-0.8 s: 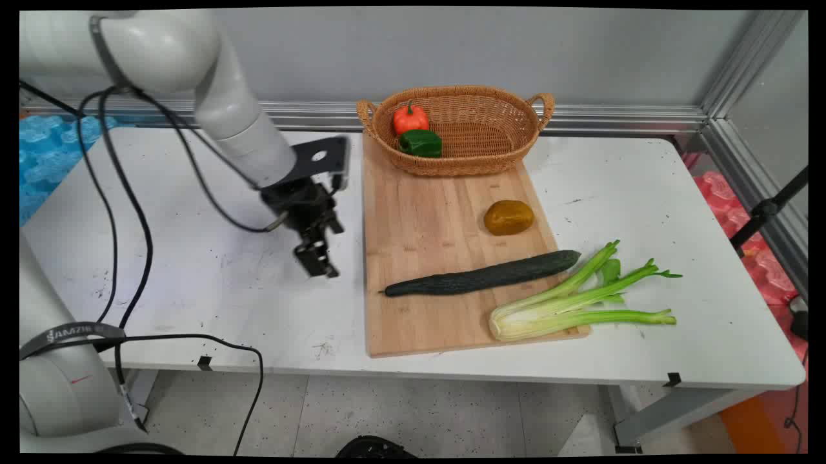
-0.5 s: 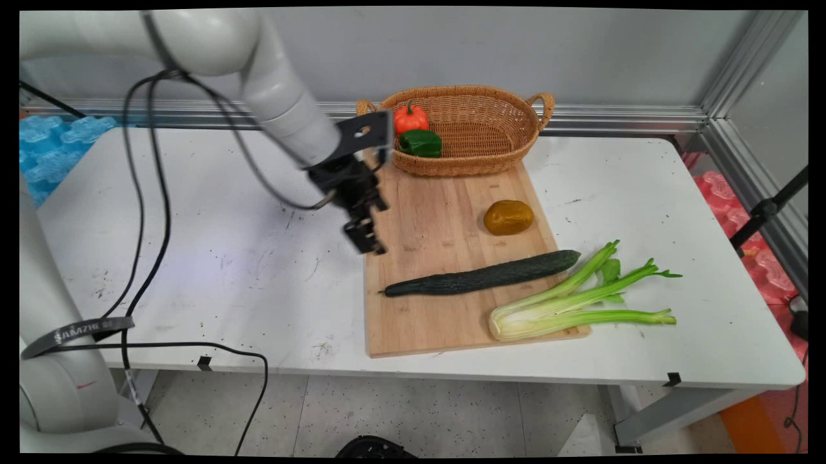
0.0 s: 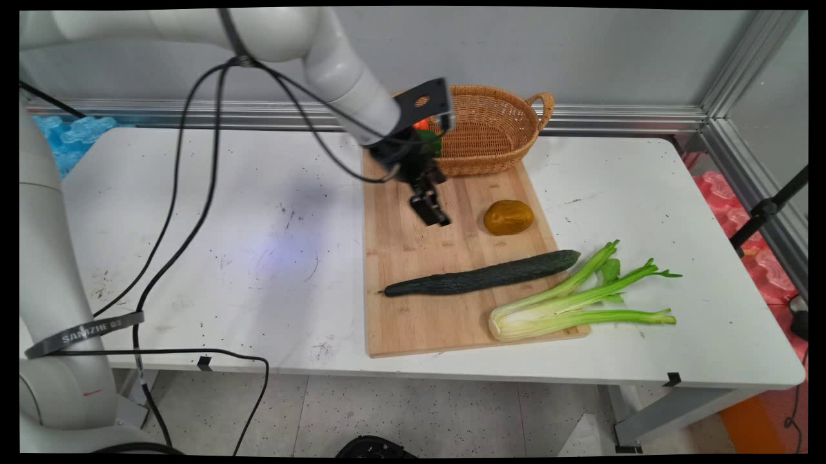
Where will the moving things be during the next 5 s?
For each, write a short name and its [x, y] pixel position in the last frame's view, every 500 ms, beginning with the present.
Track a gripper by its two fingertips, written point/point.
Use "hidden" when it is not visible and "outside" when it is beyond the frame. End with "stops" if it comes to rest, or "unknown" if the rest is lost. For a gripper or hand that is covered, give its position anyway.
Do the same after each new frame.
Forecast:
brown potato: [508, 218] [508, 218] [508, 218] [508, 218] [511, 215] [522, 185] [507, 153] [486, 123] [469, 106] [457, 109] [448, 113]
robot gripper: [441, 223]/[440, 180] [491, 215]/[485, 173] [510, 222]/[503, 183] [516, 229]/[509, 195] [518, 227]/[512, 202] [530, 198]/[524, 174] [516, 166]/[510, 144] [494, 136]/[490, 114] [476, 119]/[472, 98] [463, 122]/[460, 101] [454, 125]/[450, 102]

